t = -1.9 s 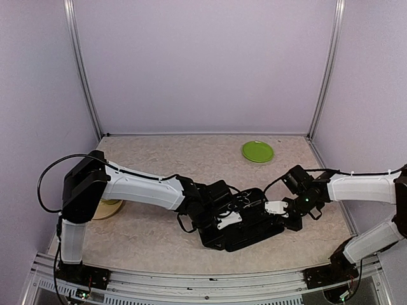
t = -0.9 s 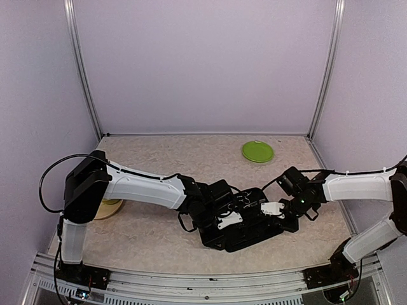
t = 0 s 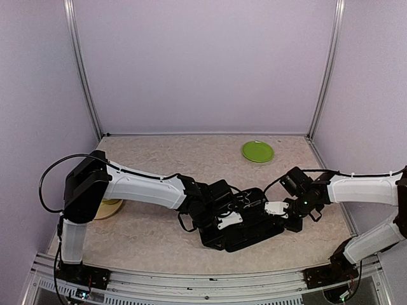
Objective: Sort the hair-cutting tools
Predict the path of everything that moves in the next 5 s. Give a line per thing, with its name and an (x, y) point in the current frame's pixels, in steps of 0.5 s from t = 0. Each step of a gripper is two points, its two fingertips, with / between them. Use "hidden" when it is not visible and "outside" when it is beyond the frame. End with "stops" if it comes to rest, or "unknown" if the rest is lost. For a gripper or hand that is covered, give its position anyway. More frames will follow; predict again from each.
robot's left gripper: (220, 245)/(222, 250) (220, 245)/(222, 250) (220, 246)/(222, 251) (219, 249)/(221, 254) (205, 218)/(209, 226) (212, 185)/(220, 190) (221, 193)/(227, 199) (222, 199)/(223, 200) (221, 188)/(222, 189) (223, 189)/(224, 189) (226, 188)/(226, 188)
robot's right gripper: (279, 226)/(279, 226) (272, 229)/(272, 229) (269, 234)/(269, 231) (266, 240)/(266, 233) (267, 240)/(265, 231) (267, 240)/(264, 229) (267, 241)/(265, 230) (267, 241)/(265, 231) (268, 202)/(268, 192) (259, 183)/(260, 175) (259, 191)/(258, 186)

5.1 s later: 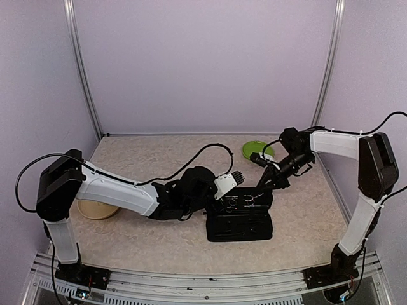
black zippered tool case: (240, 214) (242, 215) (237, 242) (237, 243) (236, 242) (240, 236) (241, 233) stops
robot's left gripper: (226, 187)/(226, 188) (222, 176)/(229, 186) (197, 178)/(205, 185) (197, 226)/(203, 234) (192, 233)/(197, 239) (197, 225)/(202, 230) (201, 217)/(207, 225) (206, 224)/(210, 231) (202, 223)/(207, 231) (204, 224)/(208, 230) (208, 227)/(208, 227)
robot's right gripper: (259, 190)/(258, 189) (263, 193)/(262, 192) (265, 244)/(260, 235) (257, 251)/(251, 239) (239, 253)/(233, 240) (242, 248)/(237, 235) (247, 245)/(241, 229) (243, 249)/(236, 232) (241, 247)/(235, 232) (240, 246)/(235, 232) (238, 244)/(234, 230)

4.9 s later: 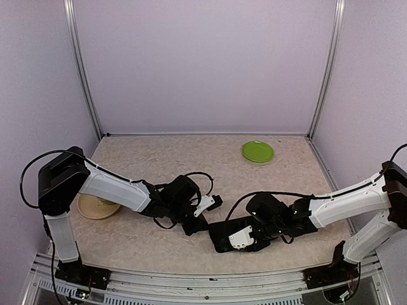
black zippered tool case: (242, 232) (241, 229) (239, 227) (237, 225) (236, 224) (234, 223) (232, 219) (232, 214) (231, 209) (228, 204) (224, 200)
robot's left gripper: (207, 226)/(208, 228) (204, 224)/(204, 224) (203, 231)/(203, 231) (200, 227)/(200, 227) (200, 225)/(200, 226) (194, 224)/(194, 224) (201, 236)/(201, 236) (196, 211)/(196, 211) (196, 207)/(196, 207) (194, 207)/(194, 207) (192, 212)/(192, 212)
robot's right gripper: (239, 246)/(235, 232) (236, 238)/(234, 225) (234, 235)/(232, 224) (243, 237)/(239, 221) (231, 241)/(226, 224) (224, 227)/(223, 222) (224, 228)/(223, 220) (243, 227)/(241, 211) (240, 222)/(239, 208) (223, 208)/(223, 204) (219, 203)/(219, 202)

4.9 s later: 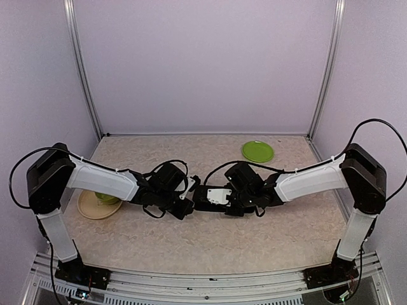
black zippered tool case: (225, 200) (225, 201) (221, 202) (216, 203) (216, 202) (216, 202) (213, 200) (211, 198) (208, 195) (209, 193) (212, 191)
robot's left gripper: (192, 211)/(192, 212) (200, 213)/(200, 213) (191, 206)/(191, 206) (187, 195)/(187, 195) (193, 191)/(193, 191) (196, 190)/(196, 190) (195, 192)/(196, 192) (196, 220)/(196, 220) (186, 209)/(186, 209) (184, 202)/(184, 202) (188, 196)/(188, 196)
robot's right gripper: (221, 204)/(221, 202) (219, 214)/(219, 206) (234, 196)/(237, 184) (234, 222)/(233, 212) (233, 224)/(231, 212) (227, 228)/(223, 212) (217, 223)/(215, 209) (212, 219)/(212, 207) (214, 233)/(212, 218) (215, 225)/(211, 207) (214, 216)/(206, 192)

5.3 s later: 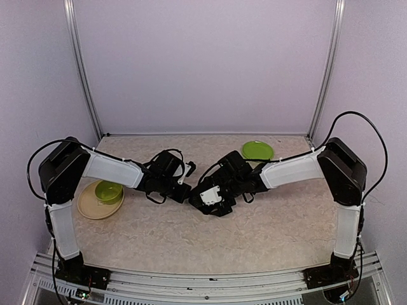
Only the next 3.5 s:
robot's left gripper: (189, 195)/(190, 196) (184, 199)/(185, 199) (192, 212)/(193, 212) (185, 203)/(185, 203) (180, 191)/(189, 195) (188, 161)/(199, 163) (198, 190)/(208, 192) (173, 146)/(186, 149)
robot's right gripper: (211, 213)/(202, 189) (209, 211)/(202, 194) (203, 212)/(199, 195) (209, 222)/(208, 201) (226, 196)/(228, 174) (263, 157)/(274, 140) (272, 151)/(287, 135) (287, 118)/(307, 108)

